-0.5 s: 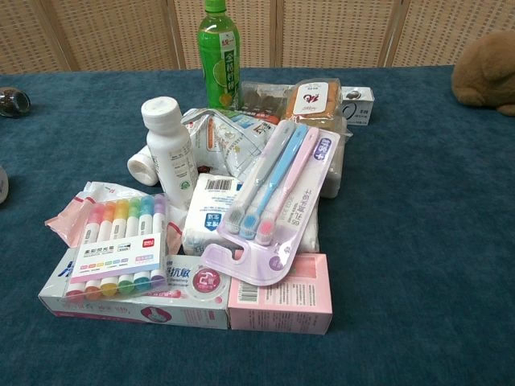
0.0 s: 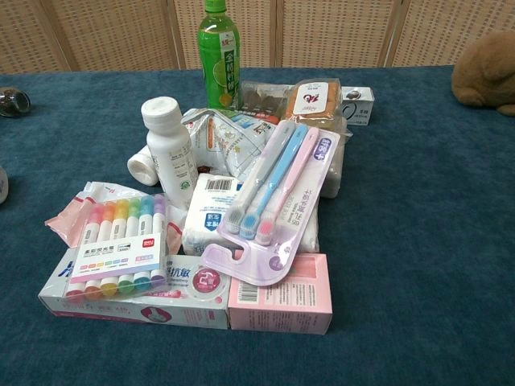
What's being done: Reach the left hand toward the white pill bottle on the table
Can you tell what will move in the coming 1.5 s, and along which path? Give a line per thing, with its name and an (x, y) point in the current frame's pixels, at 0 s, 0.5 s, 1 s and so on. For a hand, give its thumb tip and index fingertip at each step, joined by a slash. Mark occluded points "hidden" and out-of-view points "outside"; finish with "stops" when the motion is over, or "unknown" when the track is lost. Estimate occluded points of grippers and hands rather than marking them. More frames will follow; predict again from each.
white printed snack bag: (235, 146) (235, 146) (237, 147) (245, 150)
left robot hand: outside outside (150, 168)/(162, 108) (182, 154)/(196, 139)

